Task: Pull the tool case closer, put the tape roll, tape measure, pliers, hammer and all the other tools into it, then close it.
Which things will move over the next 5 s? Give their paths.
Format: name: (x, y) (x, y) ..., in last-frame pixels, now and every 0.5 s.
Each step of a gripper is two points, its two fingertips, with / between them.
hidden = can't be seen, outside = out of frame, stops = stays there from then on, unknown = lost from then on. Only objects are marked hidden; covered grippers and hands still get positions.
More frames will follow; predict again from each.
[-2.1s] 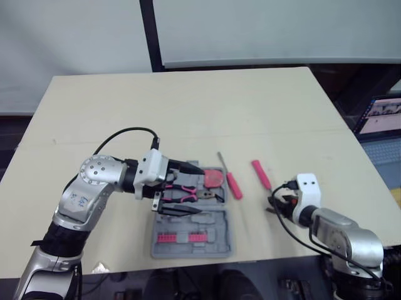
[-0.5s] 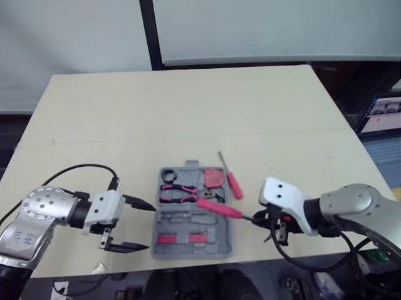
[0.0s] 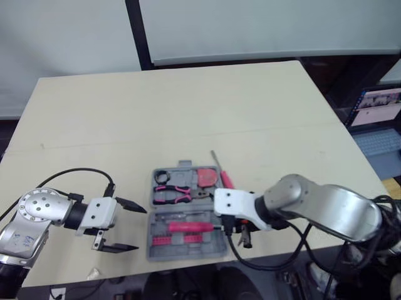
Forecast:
pink-handled hammer: (203, 227) (184, 227) (183, 226) stops
left gripper: (147, 212)/(139, 248) (143, 216)/(134, 250) (144, 216)/(136, 250) (145, 216)/(137, 249) (148, 210)/(142, 243) (151, 212)/(145, 246) (151, 206)/(145, 240) (151, 204)/(145, 238) stops
right gripper: (221, 226)/(221, 230) (202, 224)/(202, 229) (198, 223)/(198, 228) (195, 222)/(195, 227) (195, 217)/(192, 231) (180, 218)/(179, 224) (180, 224)/(180, 227) stops

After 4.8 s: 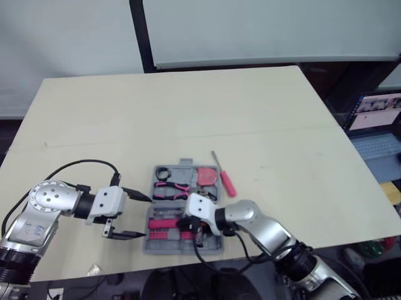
left gripper: (153, 201)/(147, 234) (154, 201)/(148, 234) (127, 200)/(132, 229) (93, 199)/(109, 221) (117, 186)/(128, 214) (160, 163)/(162, 199) (162, 163)/(165, 199) (164, 164)/(168, 199) (165, 163)/(169, 198) stops
right gripper: (177, 223)/(177, 226) (180, 220)/(180, 223) (235, 210)/(228, 219) (309, 201)/(291, 219) (288, 194)/(271, 207) (241, 183)/(233, 189) (237, 181)/(228, 188) (234, 179)/(225, 187) (233, 179)/(226, 185) (232, 179)/(225, 184) (230, 178)/(222, 182)

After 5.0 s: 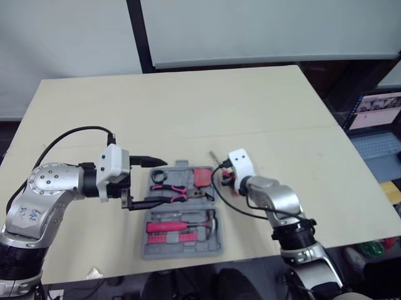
pink-handled screwdriver: (225, 174) (259, 199) (258, 209) (257, 209) (257, 209) (258, 209) (258, 209) (260, 210) (265, 213) (264, 211) (261, 205)
left gripper: (168, 163)/(171, 199) (186, 193)/(180, 236) (187, 196)/(179, 237) (183, 192)/(176, 232) (173, 193)/(167, 232) (170, 192)/(166, 231) (170, 189)/(167, 229) (174, 186)/(171, 224) (177, 184)/(174, 222) stops
right gripper: (230, 178)/(222, 182) (264, 202)/(256, 205) (262, 214)/(253, 216) (265, 213)/(251, 214) (266, 196)/(263, 220) (261, 191)/(257, 213) (257, 192)/(248, 203) (263, 196)/(254, 196) (267, 203)/(260, 208) (262, 201)/(255, 206) (264, 196)/(254, 202)

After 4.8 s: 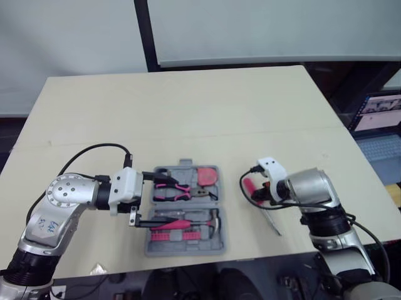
pink-handled screwdriver: (261, 206) (261, 205) (261, 205) (262, 205) (261, 204) (261, 204) (260, 200) (231, 209) (181, 246) (179, 246) (177, 246)
left gripper: (179, 182)/(176, 221) (179, 181)/(176, 219) (178, 180)/(175, 217) (177, 180)/(175, 217) (177, 180)/(175, 217) (178, 181)/(175, 218) (177, 180)/(175, 217) (143, 208)/(137, 247) (131, 229)/(117, 269) (131, 227)/(119, 266) (131, 226)/(120, 264)
right gripper: (260, 193)/(252, 197) (271, 200)/(257, 208) (282, 206)/(262, 218) (271, 201)/(251, 211) (264, 197)/(245, 204) (263, 200)/(256, 204) (261, 196)/(254, 201) (226, 203)/(222, 212) (182, 243)/(182, 248) (177, 243)/(177, 248) (174, 243)/(174, 248)

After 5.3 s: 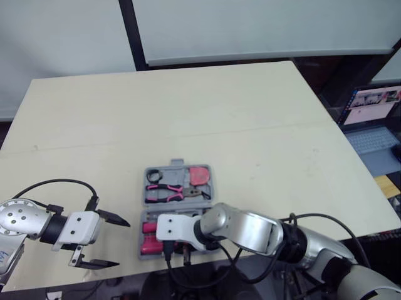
pink-handled hammer: (177, 226) (178, 225) (179, 224) (180, 224) (181, 224) (181, 224) (182, 224) (183, 223) (192, 222) (198, 221) (200, 226)
pink-handled screwdriver: (177, 246) (178, 246) (179, 246) (180, 246) (181, 246) (181, 246) (182, 246) (183, 245) (192, 243) (199, 241) (201, 247)
grey plastic tool case: (179, 210) (180, 210) (181, 210) (182, 209) (183, 209) (183, 209) (184, 209) (185, 209) (193, 208) (199, 206) (201, 211)
left gripper: (131, 226)/(120, 264) (133, 224)/(122, 262) (134, 223)/(124, 261) (136, 222)/(126, 260) (138, 218)/(131, 245) (139, 214)/(136, 227) (145, 210)/(145, 212) (155, 203)/(154, 205) (163, 202)/(163, 204) (170, 201)/(169, 203) (171, 206)/(170, 208)
right gripper: (175, 243)/(175, 248) (170, 243)/(170, 248) (166, 243)/(166, 247) (162, 243)/(162, 246) (184, 233)/(184, 235) (213, 219)/(213, 222) (232, 209)/(233, 212) (225, 204)/(226, 206) (227, 201)/(227, 204) (228, 200)/(229, 202) (230, 204)/(231, 206)

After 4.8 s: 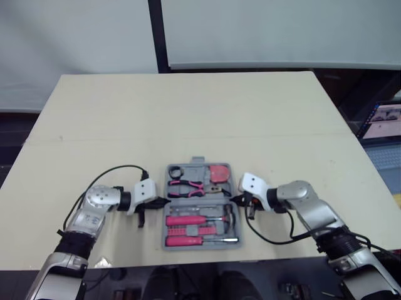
pink-handled hammer: (199, 220) (201, 234) (200, 239) (199, 236) (201, 236) (201, 234) stops
pink-handled screwdriver: (200, 241) (202, 257) (202, 263) (200, 260) (203, 259) (203, 257) stops
grey plastic tool case: (200, 206) (202, 219) (201, 224) (200, 221) (201, 221) (202, 219) stops
left gripper: (171, 200)/(170, 202) (170, 214)/(170, 216) (170, 219)/(169, 220) (170, 215)/(169, 217) (170, 216)/(169, 218) (170, 214)/(170, 216) (170, 213)/(169, 215) (167, 215)/(166, 217) (164, 217)/(163, 219) (164, 221)/(164, 224) (178, 234)/(178, 236)
right gripper: (229, 199)/(230, 201) (232, 211)/(232, 214) (232, 216)/(232, 218) (231, 214)/(232, 216) (231, 212)/(232, 215) (231, 211)/(232, 213) (233, 210)/(233, 213) (242, 204)/(242, 210) (251, 199)/(250, 208) (256, 194)/(253, 204) (240, 189)/(239, 194)

